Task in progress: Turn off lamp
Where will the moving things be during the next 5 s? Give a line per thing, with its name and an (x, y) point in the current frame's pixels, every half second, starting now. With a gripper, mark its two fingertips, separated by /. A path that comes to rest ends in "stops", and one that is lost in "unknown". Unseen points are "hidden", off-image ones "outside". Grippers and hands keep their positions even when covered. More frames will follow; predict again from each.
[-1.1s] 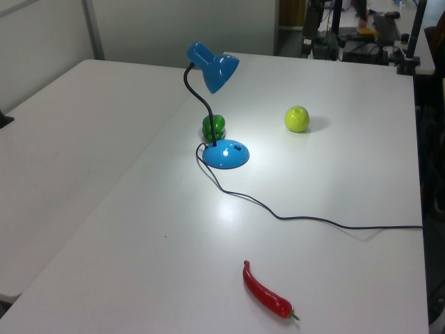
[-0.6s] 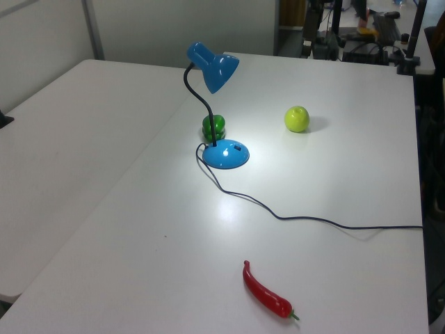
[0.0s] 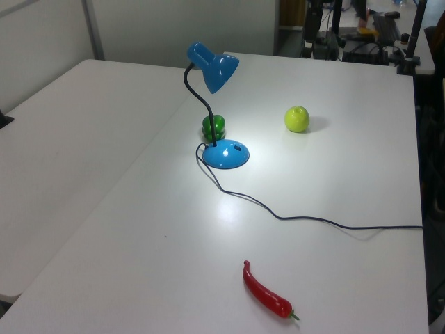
gripper: (309, 47)/(306, 56) (307, 55)/(307, 57) (307, 66)/(307, 66) (291, 93)/(291, 93) (283, 118)/(283, 118) (267, 130)/(267, 130) (248, 137)/(248, 137) (241, 139)/(241, 139) (240, 142)/(240, 142) (239, 147)/(239, 147) (239, 148)/(239, 148)

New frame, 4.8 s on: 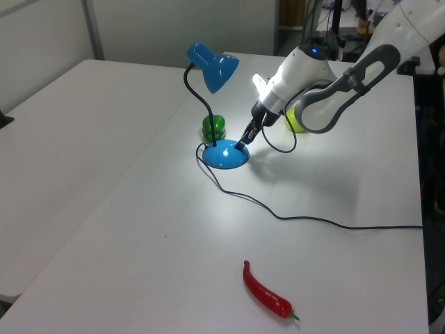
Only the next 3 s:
gripper: (239, 147)/(239, 147) (240, 148)/(240, 149) (261, 145)/(261, 146) (294, 115)/(290, 125) (310, 69)/(303, 82) (307, 48)/(297, 59) (303, 49)/(299, 61)

